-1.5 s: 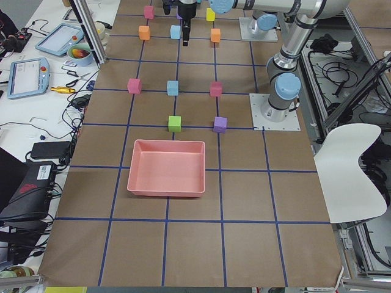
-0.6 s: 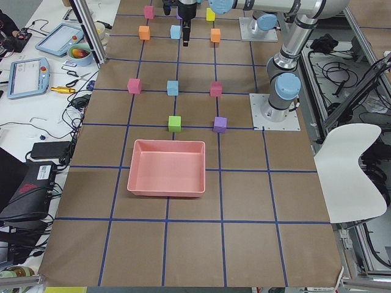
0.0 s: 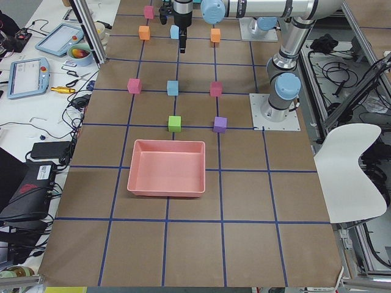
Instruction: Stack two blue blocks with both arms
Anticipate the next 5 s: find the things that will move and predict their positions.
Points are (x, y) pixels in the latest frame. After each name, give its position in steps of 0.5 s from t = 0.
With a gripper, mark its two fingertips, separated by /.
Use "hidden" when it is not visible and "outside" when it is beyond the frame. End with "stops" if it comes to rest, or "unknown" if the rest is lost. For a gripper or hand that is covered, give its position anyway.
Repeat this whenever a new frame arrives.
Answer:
light blue block: (173, 88) (173, 88) (173, 88) (173, 88) (173, 88) (173, 88) (173, 88) (173, 88) (171, 82) (169, 75) (167, 68)
light blue block: (175, 32) (175, 32) (175, 32) (175, 32) (175, 32) (175, 32) (175, 32) (175, 31) (179, 38) (184, 48) (188, 57)
left gripper: (182, 53)/(183, 46) (177, 66)/(178, 59) (172, 78)/(173, 71) (169, 89)/(169, 81) (170, 92)/(170, 84) (170, 93)/(171, 85) (170, 94)/(171, 86) (170, 92)/(171, 87) (169, 86)/(169, 81) (167, 79)/(167, 74) (165, 72)/(165, 67)
right gripper: outside outside outside (174, 13)/(174, 8) (171, 23)/(171, 17) (172, 28)/(172, 23) (173, 34)/(173, 28) (172, 33)/(173, 29) (176, 40)/(177, 36) (181, 49)/(182, 45) (187, 58)/(187, 54)

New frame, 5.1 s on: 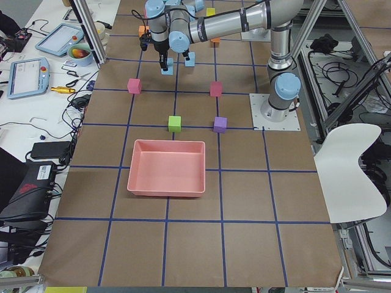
light blue block: (167, 67) (169, 65) (171, 63) (178, 56) (186, 48) (188, 48) (189, 50) stops
left gripper: (165, 71)/(165, 65) (167, 69)/(167, 63) (168, 67)/(169, 61) (176, 60)/(176, 55) (185, 52)/(185, 46) (187, 52)/(187, 47) (188, 54)/(188, 49) (188, 55)/(188, 49) (186, 55)/(186, 48) (181, 52)/(181, 45) (178, 49)/(179, 43)
right gripper: (188, 60)/(188, 56) (186, 51)/(186, 46) (185, 42)/(185, 37) outside outside outside outside outside outside outside outside

